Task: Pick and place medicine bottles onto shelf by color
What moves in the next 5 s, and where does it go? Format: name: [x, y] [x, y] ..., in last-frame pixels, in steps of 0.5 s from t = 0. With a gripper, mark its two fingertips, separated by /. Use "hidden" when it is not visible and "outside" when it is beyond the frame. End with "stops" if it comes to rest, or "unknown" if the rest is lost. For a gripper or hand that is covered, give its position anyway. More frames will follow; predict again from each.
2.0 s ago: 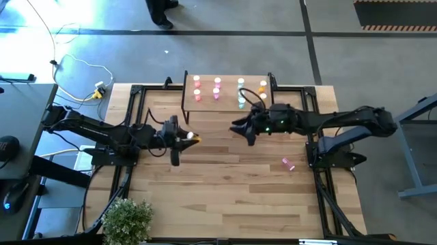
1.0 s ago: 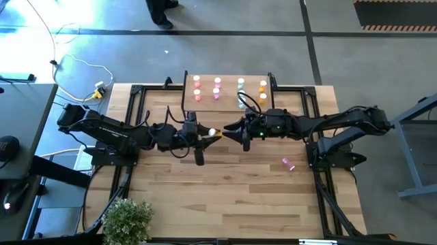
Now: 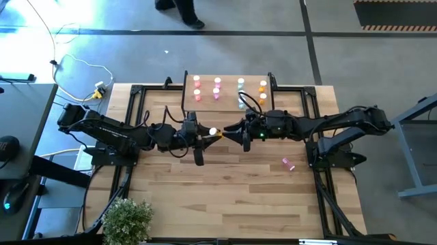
orange bottle with white cap: [216, 132] [215, 131] [215, 131] [216, 141] [219, 141] [221, 140] [222, 139] [222, 138] [222, 137] [224, 136] [241, 119]
robot's left gripper: [221, 130]/[222, 134] [221, 128]/[222, 132] [220, 130]/[222, 134] [221, 141]/[221, 145] [225, 142]/[226, 147] [226, 139]/[227, 143] [226, 137]/[227, 141] [226, 137]/[227, 141] [226, 137]/[227, 141] [225, 134]/[227, 143] [223, 132]/[226, 142]
robot's right gripper: [223, 135]/[224, 131] [222, 139]/[223, 134] [230, 135]/[231, 130] [233, 139]/[232, 131] [225, 146]/[225, 137] [224, 145]/[223, 136] [220, 142]/[220, 134] [220, 141]/[220, 135] [220, 140]/[220, 136] [220, 140]/[220, 135] [237, 121]/[239, 117]

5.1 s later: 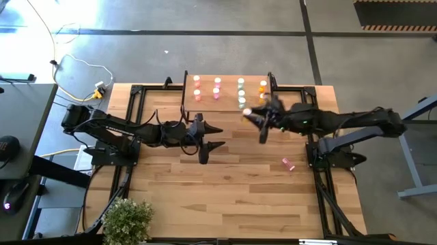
orange bottle with white cap: [246, 114] [268, 101] [266, 112] [265, 114] [264, 109] [264, 106] stops
robot's left gripper: [223, 131]/[225, 142] [218, 118]/[221, 129] [212, 109]/[216, 120] [212, 110]/[215, 121] [212, 111]/[215, 122] [212, 111]/[214, 123] [211, 107]/[214, 118] stops
robot's right gripper: [243, 114]/[245, 110] [267, 98]/[271, 96] [264, 108]/[267, 107] [261, 111]/[265, 109] [260, 108]/[264, 107] [260, 102]/[265, 101] stops

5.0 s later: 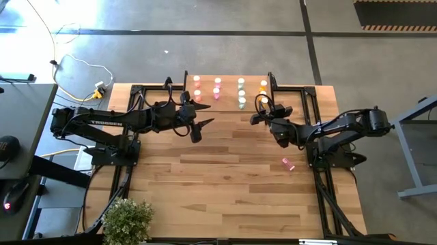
robot's left gripper: [211, 107]/[214, 118] [211, 107]/[214, 118] [211, 107]/[214, 118] [211, 108]/[214, 119] [213, 120]/[214, 132] stops
robot's right gripper: [259, 101]/[266, 99] [260, 100]/[267, 98] [262, 95]/[269, 93] [265, 99]/[271, 97] [275, 103]/[283, 101] [283, 98]/[291, 94] [287, 87]/[294, 77] [294, 93]/[299, 85] [298, 98]/[306, 96] [297, 110]/[304, 111] [289, 116]/[295, 120]

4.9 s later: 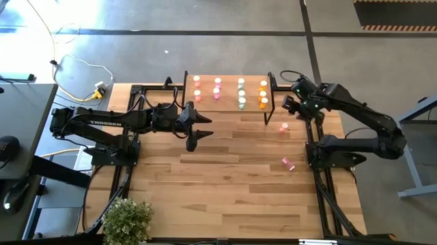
coral pink bottle with white cap: [284, 127] [284, 127] [284, 127] [284, 127] [281, 125] [281, 125] [281, 125] [281, 126] [286, 124] [290, 125] [274, 134]
robot's left gripper: [212, 122]/[213, 132] [212, 122]/[213, 132] [212, 122]/[213, 132] [212, 122]/[213, 132] [212, 122]/[213, 132] [212, 122]/[213, 132] [212, 121]/[213, 132] [212, 121]/[213, 132] [212, 121]/[213, 132] [212, 126]/[212, 137] [212, 139]/[211, 149]
robot's right gripper: [289, 114]/[296, 118] [288, 119]/[293, 124] [284, 121]/[289, 127] [282, 122]/[286, 128] [281, 122]/[285, 127] [280, 121]/[284, 126] [279, 122]/[283, 126] [278, 124]/[281, 127] [285, 126]/[288, 129] [284, 117]/[287, 119] [274, 131]/[278, 133]

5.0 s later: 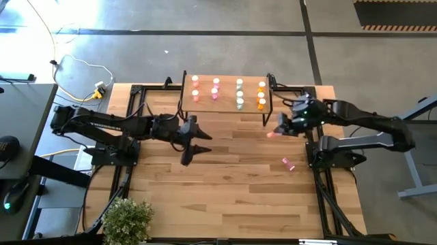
coral pink bottle with white cap: [274, 134] [243, 145] [234, 157] [227, 164] [225, 165] [225, 165] [225, 164] [220, 157] [207, 141] [194, 125] [190, 117]
robot's left gripper: [212, 139]/[211, 149] [216, 151]/[216, 160] [222, 162]/[221, 171] [224, 167]/[223, 175] [224, 169]/[223, 175] [224, 170]/[224, 173] [225, 170]/[224, 173] [224, 160]/[223, 164] [210, 132]/[210, 136] [195, 121]/[195, 125] [194, 120]/[195, 124]
robot's right gripper: [274, 131]/[278, 133] [245, 143]/[247, 143] [231, 160]/[233, 159] [226, 166]/[228, 165] [225, 165]/[227, 164] [225, 165]/[227, 164] [223, 159]/[227, 158] [226, 140]/[228, 140] [227, 110]/[226, 109] [220, 98]/[221, 91] [204, 111]/[204, 102]

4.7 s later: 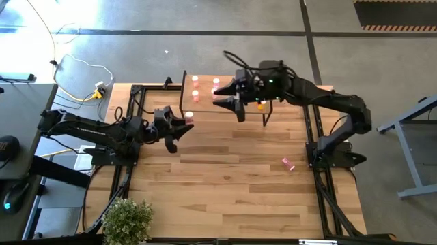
coral pink bottle with white cap: [189, 118] [191, 116] [191, 114] [191, 113] [191, 111] [190, 111] [190, 111] [194, 107] [206, 90] [210, 100] [203, 112]
robot's left gripper: [194, 121]/[194, 125] [195, 118]/[195, 122] [195, 115]/[195, 119] [194, 113]/[195, 117] [194, 113]/[195, 117] [194, 113]/[195, 117] [194, 113]/[195, 118] [193, 110]/[195, 117] [187, 105]/[191, 115] [183, 105]/[186, 115] [183, 105]/[186, 115]
robot's right gripper: [214, 102]/[215, 94] [199, 114]/[200, 106] [191, 111]/[192, 102] [190, 113]/[190, 106] [188, 113]/[189, 105] [188, 112]/[189, 107] [188, 112]/[189, 107] [189, 109]/[190, 104] [199, 89]/[201, 85] [207, 98]/[211, 94] [201, 112]/[204, 109]

